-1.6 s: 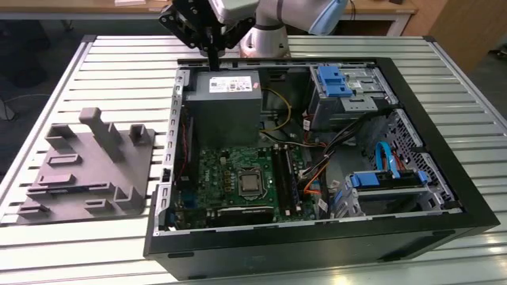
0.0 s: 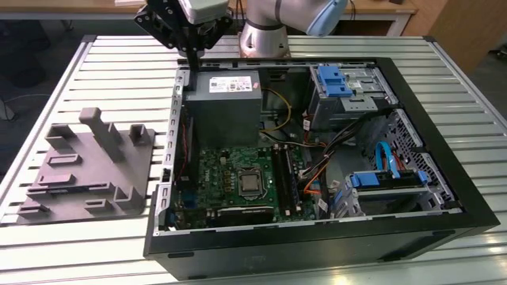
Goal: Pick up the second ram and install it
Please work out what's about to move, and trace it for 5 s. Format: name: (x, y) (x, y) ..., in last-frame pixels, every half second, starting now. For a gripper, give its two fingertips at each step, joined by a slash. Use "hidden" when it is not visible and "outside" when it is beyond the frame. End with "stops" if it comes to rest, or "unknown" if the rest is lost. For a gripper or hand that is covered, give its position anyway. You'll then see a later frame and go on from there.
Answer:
gripper: (196, 71)/(196, 71) (191, 71)/(191, 71) (186, 71)/(186, 71) (181, 72)/(181, 72) (175, 72)/(175, 72) (170, 72)/(170, 72) (166, 73)/(166, 73) (164, 73)/(163, 73) (162, 73)/(162, 73) stops

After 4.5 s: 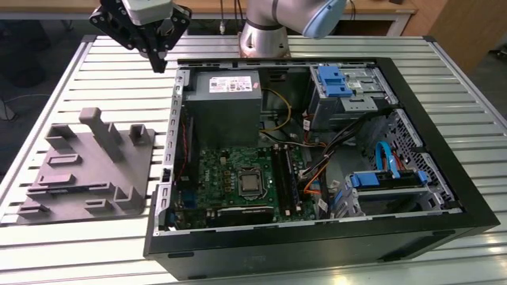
gripper: (160, 73)/(160, 73) (159, 73)/(158, 73) (157, 73)/(157, 73) (151, 74)/(151, 74) (143, 74)/(143, 74) (133, 75)/(133, 75) (123, 76)/(123, 76) (114, 79)/(114, 79) (106, 81)/(106, 81) (97, 83)/(97, 83) (89, 84)/(89, 84)

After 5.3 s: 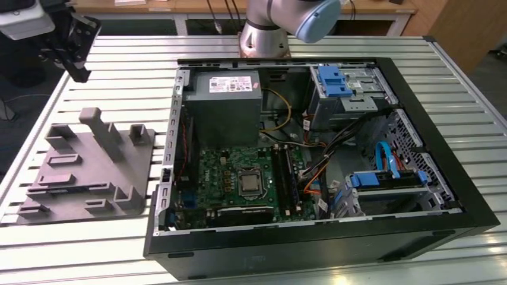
gripper: (83, 85)/(83, 85) (74, 87)/(74, 87) (69, 90)/(68, 90) (66, 95)/(66, 95) (62, 100)/(62, 100) (56, 108)/(55, 108) (52, 119)/(52, 119) (48, 131)/(48, 131) (45, 143)/(45, 143) (44, 156)/(44, 156) (47, 161)/(47, 161)

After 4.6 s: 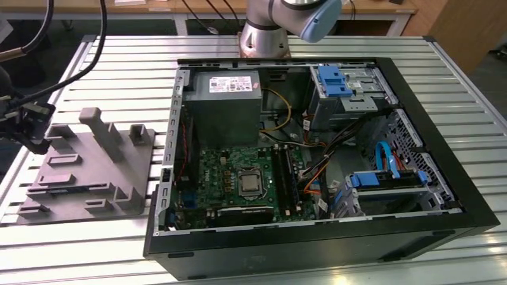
gripper: (45, 157)/(45, 157) (48, 162)/(48, 162) (51, 165)/(51, 165) (55, 168)/(55, 168) (58, 171)/(57, 171) (60, 174)/(60, 174) (60, 177)/(60, 177) (61, 180)/(61, 180) (63, 182)/(63, 182) stops

